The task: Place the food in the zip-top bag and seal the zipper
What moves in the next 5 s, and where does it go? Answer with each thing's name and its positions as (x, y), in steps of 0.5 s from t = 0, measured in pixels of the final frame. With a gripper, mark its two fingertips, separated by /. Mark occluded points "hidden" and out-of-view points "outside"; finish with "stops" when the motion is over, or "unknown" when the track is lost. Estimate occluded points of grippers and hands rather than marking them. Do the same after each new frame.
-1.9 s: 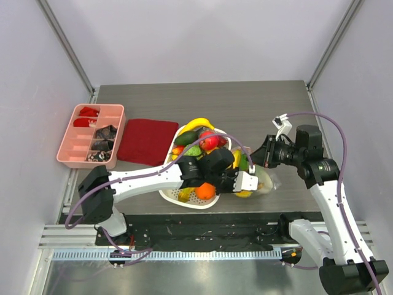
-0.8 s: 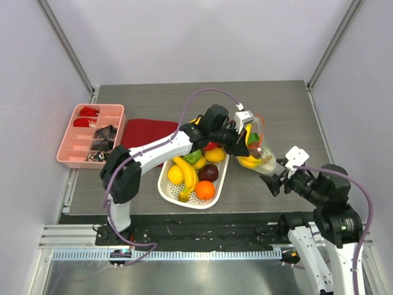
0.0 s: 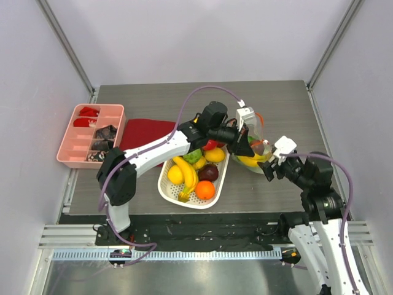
clear zip-top bag with toy food: (252, 146) (253, 142) (254, 139) (255, 137) (255, 138) (255, 139) (254, 142) (254, 145) stops
robot's left gripper: (254, 154)/(254, 154) (250, 141)/(250, 141) (254, 136)/(254, 136) (255, 135)/(255, 135) (259, 140)/(259, 140) (256, 138)/(259, 141) (258, 119)/(258, 132) (268, 134)/(266, 146) (269, 132)/(266, 145) (271, 140)/(270, 144) (265, 137)/(265, 140)
robot's right gripper: (258, 162)/(272, 148) (269, 134)/(285, 123) (269, 141)/(282, 125) (269, 142)/(276, 130) (269, 136)/(273, 128) (267, 135)/(267, 135) (267, 137)/(267, 137) (266, 139)/(266, 139) stops

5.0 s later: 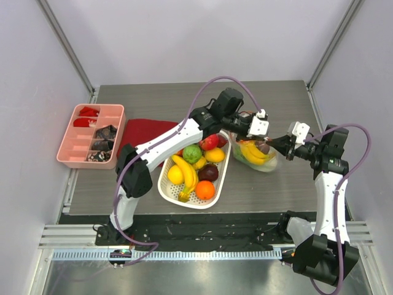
robot's left gripper: (265, 137)/(264, 140) (259, 127)/(256, 139) (273, 133)/(269, 147) (272, 137)/(271, 140) (267, 136)/(267, 137) (253, 134)/(253, 135) (234, 129)/(234, 129) (223, 123)/(223, 123) (221, 124)/(221, 124) (225, 127)/(225, 127) (225, 125)/(225, 126)
robot's right gripper: (267, 141)/(267, 141) (270, 140)/(270, 140) (270, 140)/(270, 140) (270, 140)/(270, 140) (270, 140)/(270, 140) (274, 139)/(274, 139) (281, 138)/(281, 138) (283, 137)/(283, 137) (279, 143)/(291, 127) (257, 143)/(261, 125) (249, 152)/(252, 142)

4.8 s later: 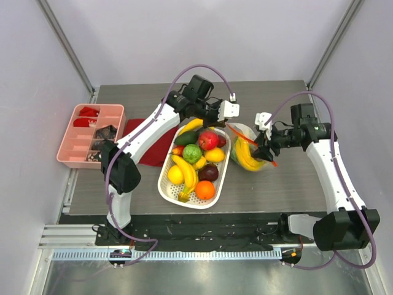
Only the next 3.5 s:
clear zip-top bag with toy food: (250, 148) (250, 148) (250, 147) (257, 143) (272, 128) (270, 128) (267, 147) (266, 154)
robot's left gripper: (225, 125)/(225, 126) (225, 126)/(225, 126) (224, 124)/(224, 125) (220, 115)/(220, 131) (211, 100)/(217, 121) (189, 108)/(200, 122) (161, 117)/(176, 122) (133, 140)/(153, 144)
robot's right gripper: (252, 155)/(254, 142) (248, 146)/(251, 136) (249, 144)/(249, 144) (260, 139)/(260, 139) (280, 112)/(280, 112) (273, 149)/(273, 149) (264, 179)/(270, 161) (257, 143)/(272, 136)

